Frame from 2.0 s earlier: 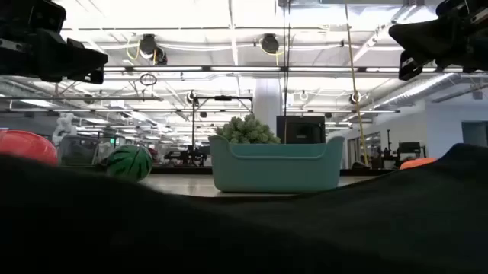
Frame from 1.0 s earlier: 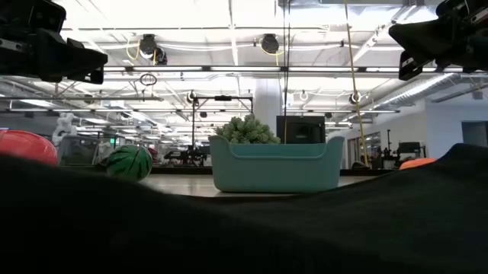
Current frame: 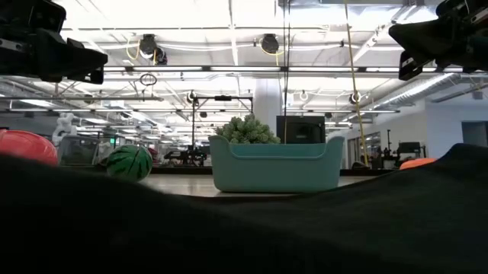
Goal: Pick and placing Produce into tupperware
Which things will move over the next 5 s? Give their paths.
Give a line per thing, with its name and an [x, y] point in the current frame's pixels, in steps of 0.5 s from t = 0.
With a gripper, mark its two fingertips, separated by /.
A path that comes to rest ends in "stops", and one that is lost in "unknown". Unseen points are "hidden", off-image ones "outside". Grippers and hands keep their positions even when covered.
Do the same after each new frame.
robot's left gripper: [104, 59]/[104, 59] [104, 59]/[104, 59] [104, 59]/[104, 59] [104, 59]/[104, 59] [106, 58]/[105, 58] [107, 46]/[106, 46] [110, 34]/[110, 33] [118, 49]/[118, 48] [123, 27]/[123, 27] [149, 20]/[149, 19] outside

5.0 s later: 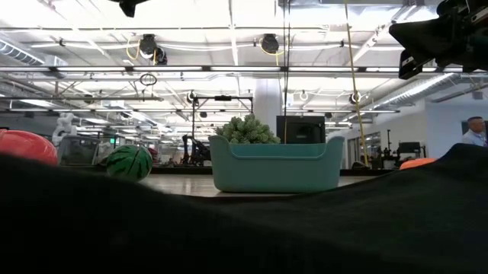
robot's left gripper: outside [180, 13]/[180, 13] [177, 39]/[177, 39] [170, 61]/[169, 61] [165, 63]/[165, 63] [171, 59]/[159, 55] [179, 80]/[143, 74] [178, 86]/[137, 82] [156, 118]/[106, 122] [167, 119]/[117, 126] [163, 146]/[110, 149]

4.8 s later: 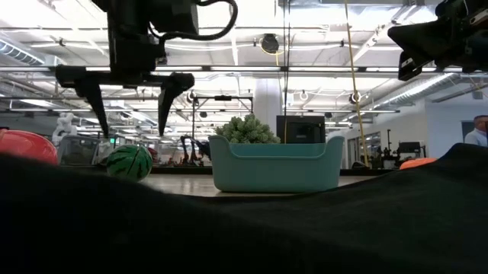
green striped toy watermelon: [129, 164] [129, 164] [127, 164] [127, 163] [132, 162] [138, 161] [150, 146] [169, 111] [189, 70] [201, 59] [213, 53]
robot's left gripper: [163, 138]/[110, 142] [156, 154]/[103, 154] [156, 166]/[104, 167] [154, 174]/[101, 175] [154, 173]/[112, 176] [155, 172]/[112, 175] [171, 155]/[133, 161] [181, 126]/[146, 128] [204, 86]/[173, 78] [212, 77]/[193, 61] [222, 73]/[207, 55]

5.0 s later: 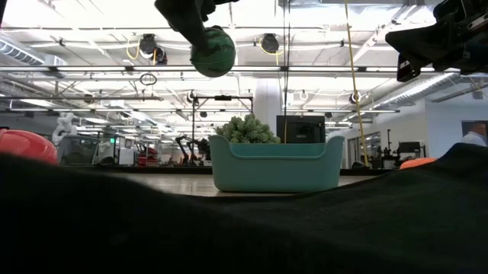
green striped toy watermelon: [213, 53] [231, 43] [251, 33] [265, 38] [270, 55] [266, 67] [261, 80] [263, 99] [274, 101] [284, 102] [279, 115]
robot's left gripper: [222, 73]/[207, 55] [239, 63]/[230, 43] [259, 51]/[254, 28] [272, 44]/[270, 21] [279, 78]/[278, 62] [269, 84]/[269, 65] [272, 90]/[252, 82] [277, 122]/[245, 130] [282, 116]/[249, 128] [303, 107]/[271, 118] [289, 119]/[249, 129]

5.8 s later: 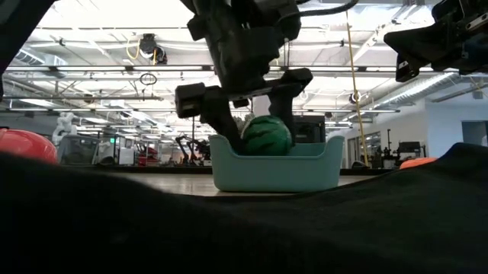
green striped toy watermelon: [266, 139] [263, 152] [263, 151] [255, 154] [255, 154] [253, 158] [256, 158] [270, 158] [284, 158] stops
teal plastic container: [276, 166] [271, 166] [271, 166] [265, 166] [265, 166] [261, 166] stops
robot's left gripper: [289, 147]/[247, 159] [286, 160]/[244, 172] [285, 161]/[244, 171] [275, 164]/[234, 173] [277, 164]/[233, 173] [277, 164]/[233, 174] [270, 163]/[225, 172] [267, 140]/[226, 149] [259, 80]/[236, 83] [247, 62]/[246, 62] [252, 2]/[252, 2]

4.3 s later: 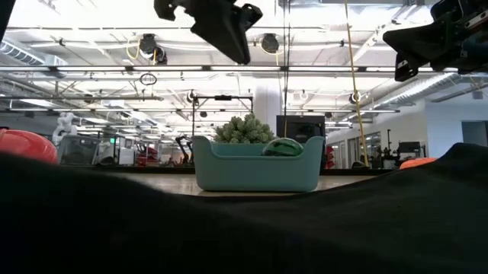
robot's left gripper: [248, 63]/[243, 63] [250, 47]/[249, 47] outside outside [189, 10]/[189, 10] [164, 15]/[164, 15] [146, 18]/[146, 18] [132, 31]/[132, 31] [131, 37]/[131, 37] [131, 42]/[131, 41] [132, 48]/[130, 47]
robot's right gripper: [385, 43]/[385, 43] [385, 42]/[385, 42] [384, 44]/[384, 44] [384, 43]/[384, 43] [384, 43]/[384, 43] [384, 43]/[384, 43] [384, 43]/[384, 43] [384, 46]/[384, 46] [384, 46]/[384, 46] [382, 51]/[382, 51] [366, 46]/[366, 46]

